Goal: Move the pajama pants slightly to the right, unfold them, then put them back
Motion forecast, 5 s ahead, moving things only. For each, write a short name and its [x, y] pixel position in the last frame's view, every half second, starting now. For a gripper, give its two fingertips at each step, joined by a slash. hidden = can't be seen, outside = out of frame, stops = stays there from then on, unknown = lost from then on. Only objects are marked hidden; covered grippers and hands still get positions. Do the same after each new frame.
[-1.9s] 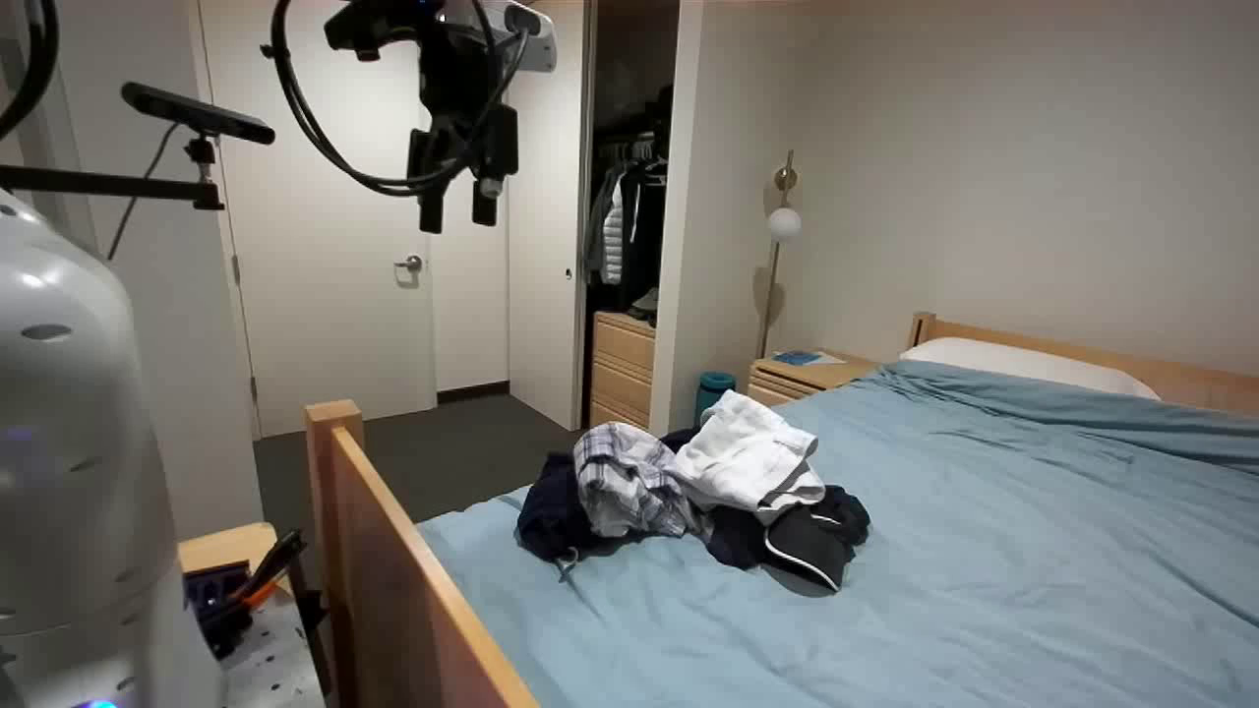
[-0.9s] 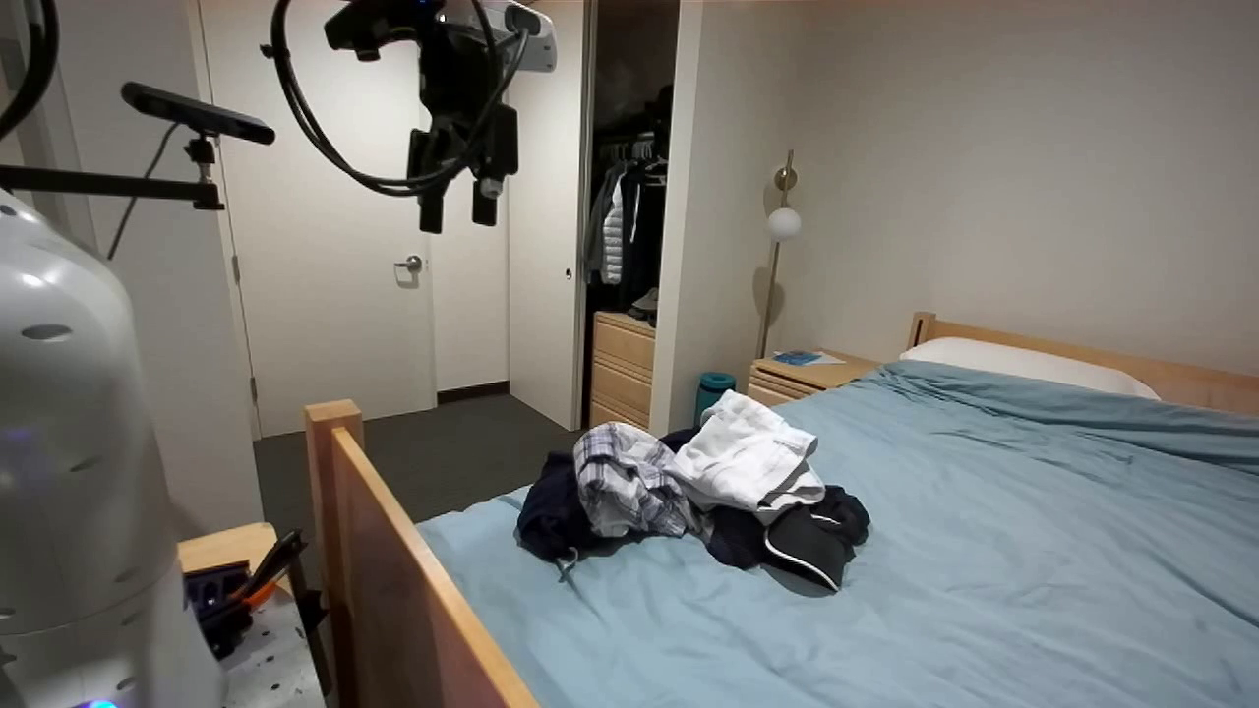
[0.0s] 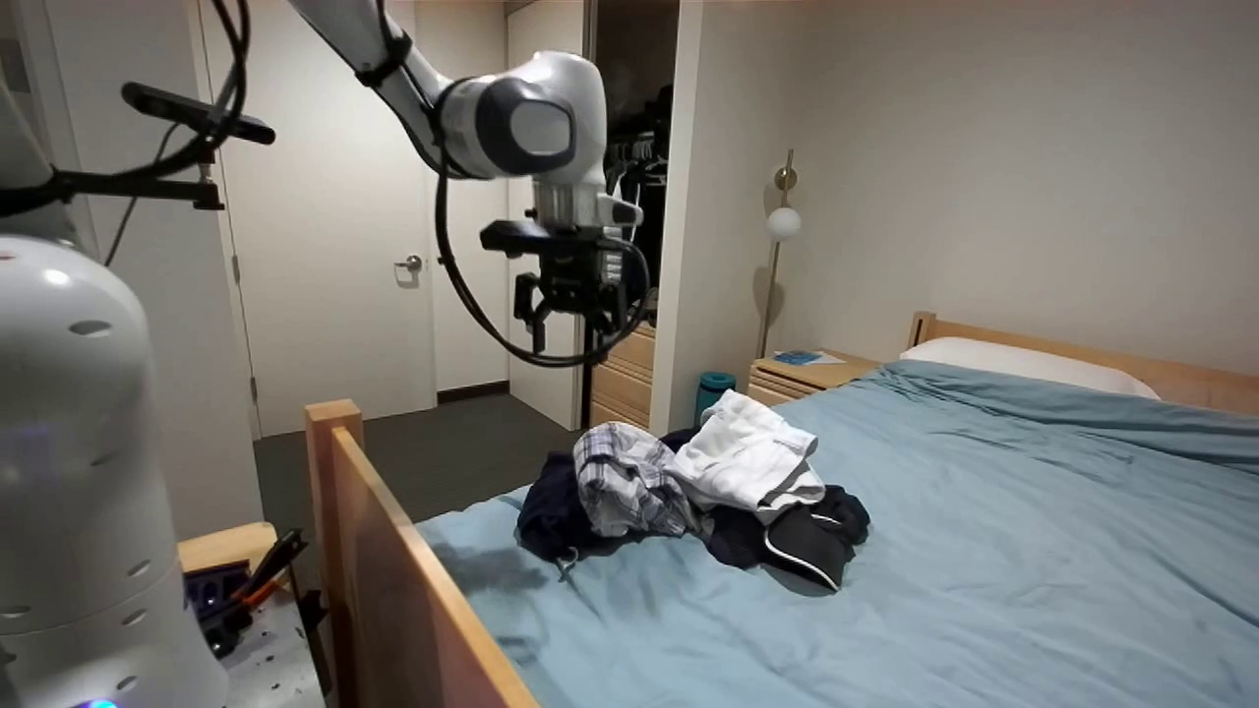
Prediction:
grey plaid pajama pants: [633, 484] [633, 484] [633, 484] [630, 490] [635, 489] [643, 490] [648, 493] [638, 500] [629, 507] [617, 511] [604, 511]
navy garment with white logo: [572, 507] [572, 507] [572, 507] [571, 512] [576, 510] [588, 505] [599, 501] [587, 511] [576, 522] [564, 526] [551, 525]
gripper: [599, 362]/[542, 353] [621, 416]/[564, 406] [604, 438]/[550, 429] [584, 491]/[534, 484] [598, 502]/[550, 501] [623, 470]/[585, 472] [633, 470]/[617, 470] [630, 470]/[626, 470] [602, 495]/[599, 494] [542, 506]/[539, 504] [523, 495]/[508, 487]

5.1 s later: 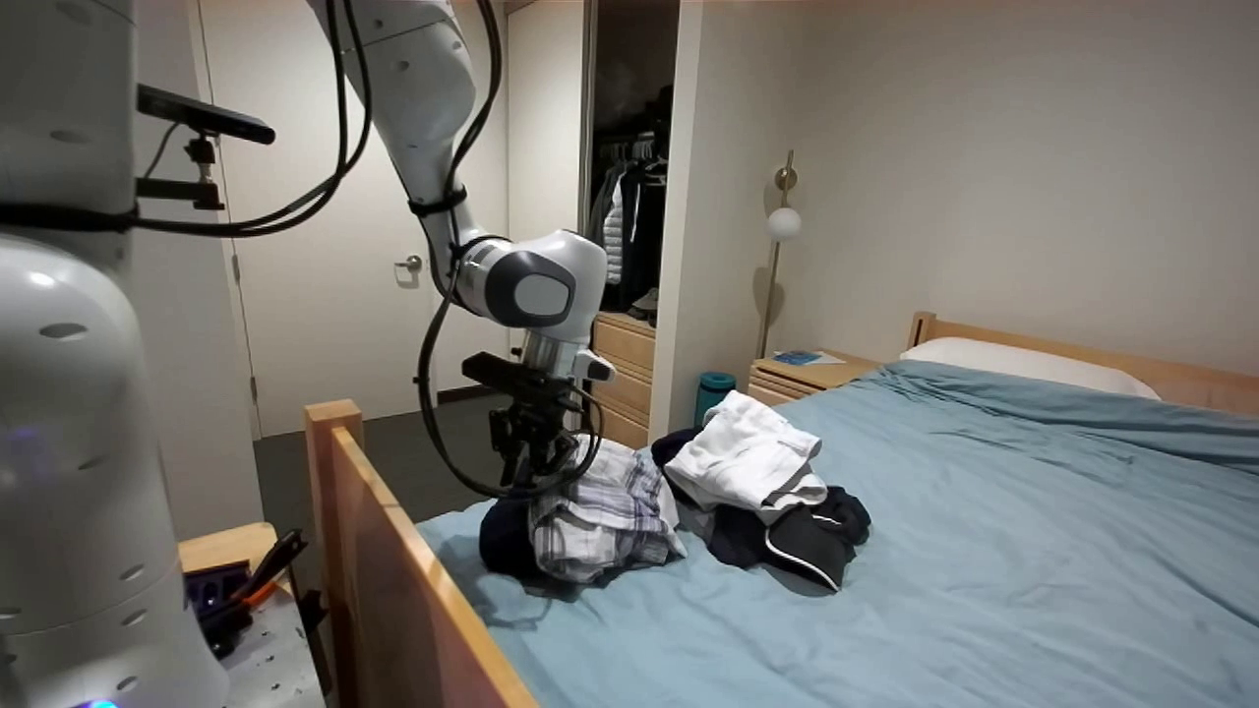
grey plaid pajama pants: [602, 511] [602, 511] [601, 512] [598, 516] [601, 516] [628, 502] [691, 476] [710, 470] [829, 566] [910, 623] [984, 673]
gripper: [527, 495]/[508, 485] [579, 483]/[533, 467] [593, 482]/[542, 466] [580, 492]/[545, 478] [580, 485]/[568, 481] [616, 460]/[609, 457] [693, 410]/[686, 406] [722, 403]/[714, 399] [816, 477]/[806, 471] [1035, 504]/[1017, 497] [977, 598]/[963, 589]

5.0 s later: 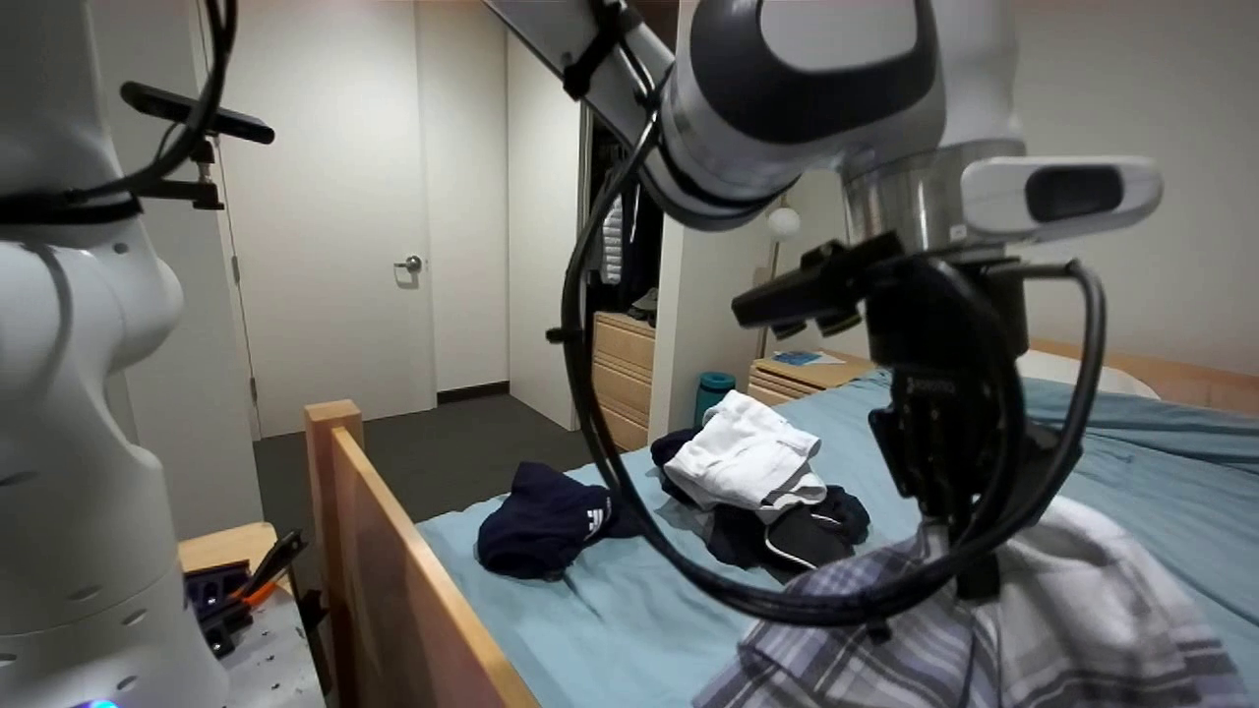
grey plaid pajama pants: [984, 673] [925, 679] [866, 686] [811, 692] stops
gripper: [977, 598]/[963, 589] [857, 685]/[849, 677] [742, 544]/[724, 522] [714, 472]/[700, 436] [698, 465]/[694, 428] [731, 508]/[727, 465] [804, 691]/[797, 614] outside/[810, 636] outside/[846, 695] outside/[844, 686] outside/[847, 673]

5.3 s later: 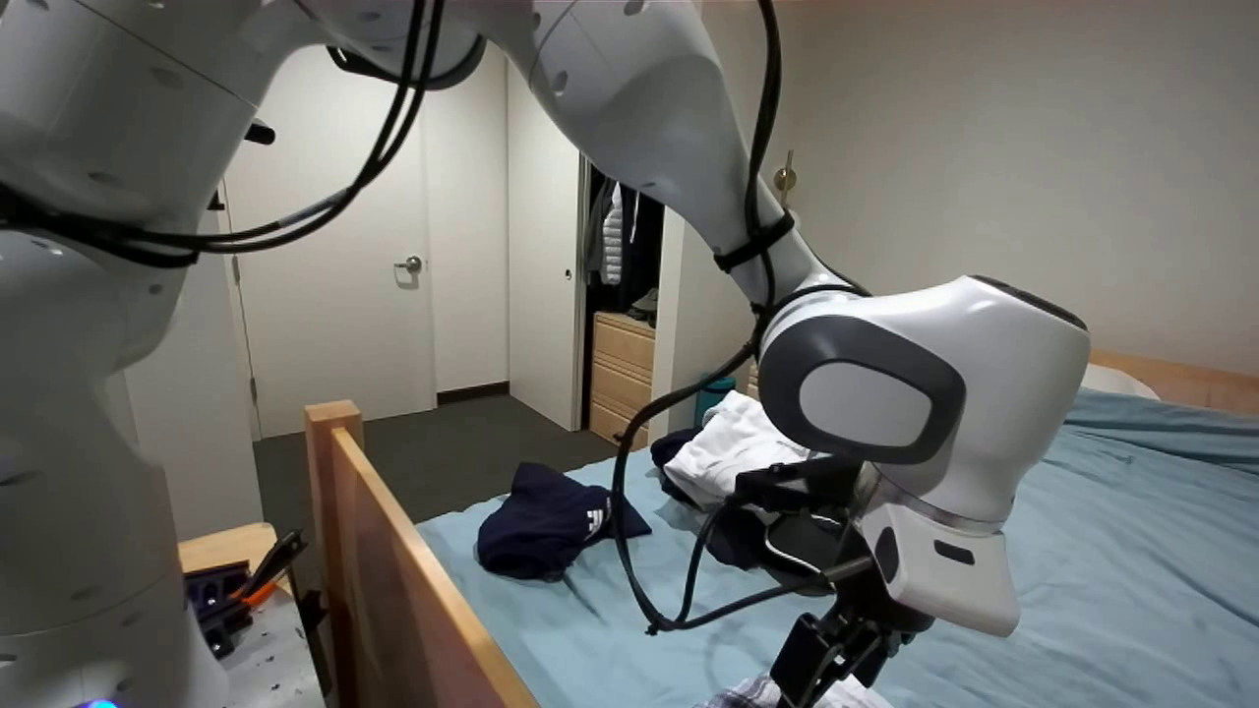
grey plaid pajama pants: [811, 692] [811, 692] [811, 692] [811, 692] [811, 692] [811, 692] [811, 692] [811, 692] [813, 692] [797, 682] [755, 661]
gripper: outside/[857, 683] outside outside outside outside outside outside outside outside [762, 627]/[764, 624] [679, 567]/[681, 565]

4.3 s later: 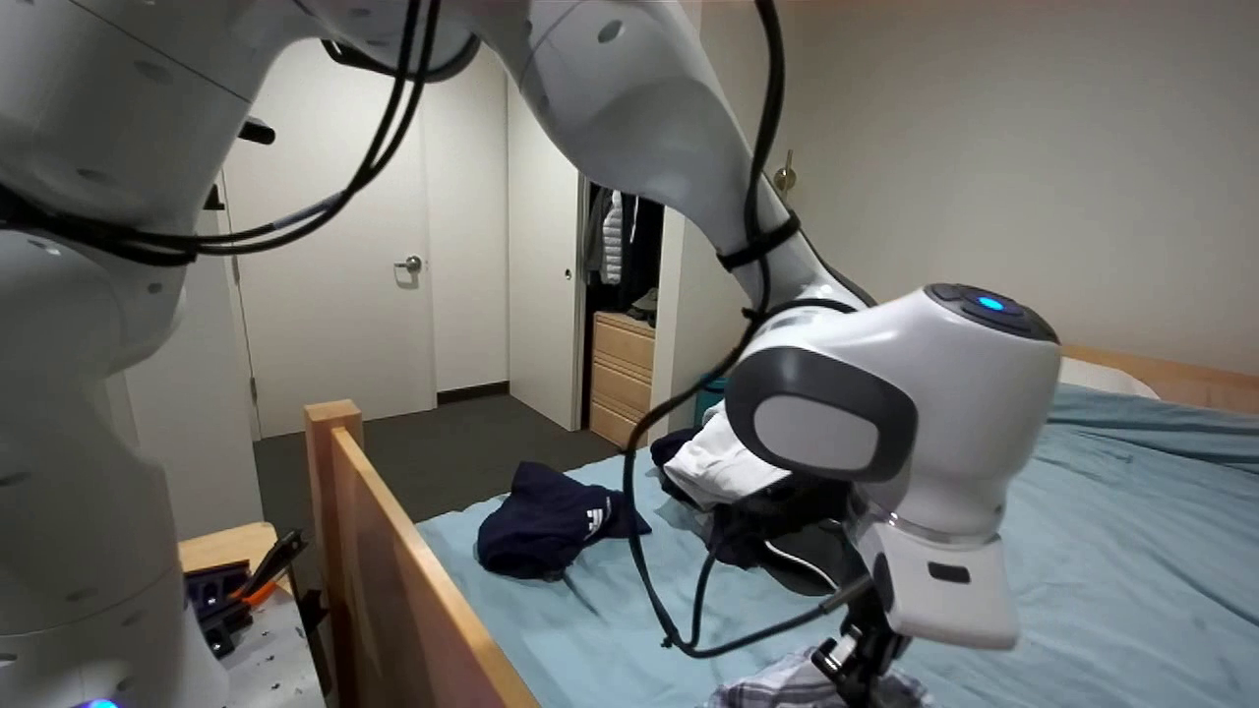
grey plaid pajama pants: [816, 692] [774, 671] [732, 650] [697, 633] [690, 631] [684, 628] [681, 627] [686, 624] [714, 606] [742, 588] [807, 588]
gripper: [852, 702]/[855, 699] [686, 571]/[688, 569] [672, 565]/[673, 563] [627, 517]/[627, 516] [603, 528]/[602, 513] [668, 570]/[671, 533] [678, 594]/[696, 556] [683, 589]/[694, 572] [691, 578]/[692, 576] [791, 516]/[793, 513] [902, 386]/[907, 384]

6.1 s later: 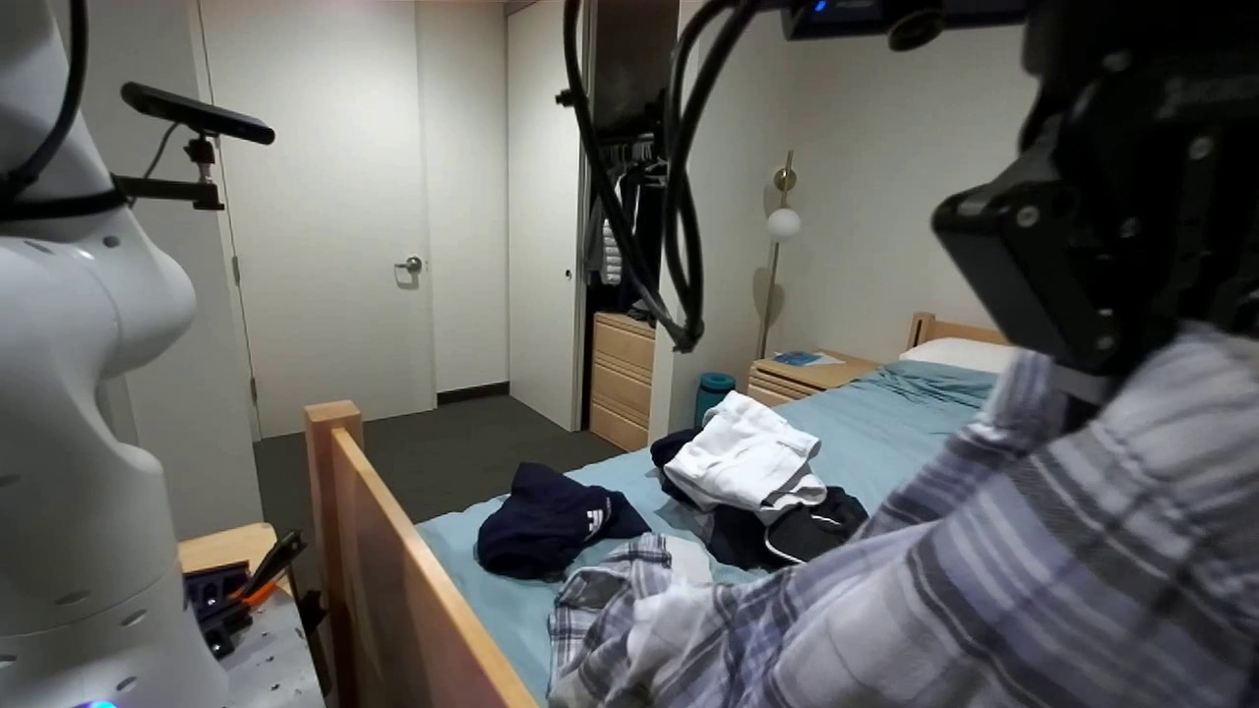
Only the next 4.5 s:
grey plaid pajama pants: [964, 600] [790, 668] [987, 665] [1035, 581] [858, 468] [737, 389] [779, 384] [689, 325] [659, 253] [590, 207]
gripper: [1115, 471]/[1131, 468] outside outside [1248, 100]/[1256, 95] [906, 80]/[908, 78] [786, 65]/[787, 63] [780, 86]/[781, 85] [695, 58]/[694, 57] [627, 2]/[626, 1] outside

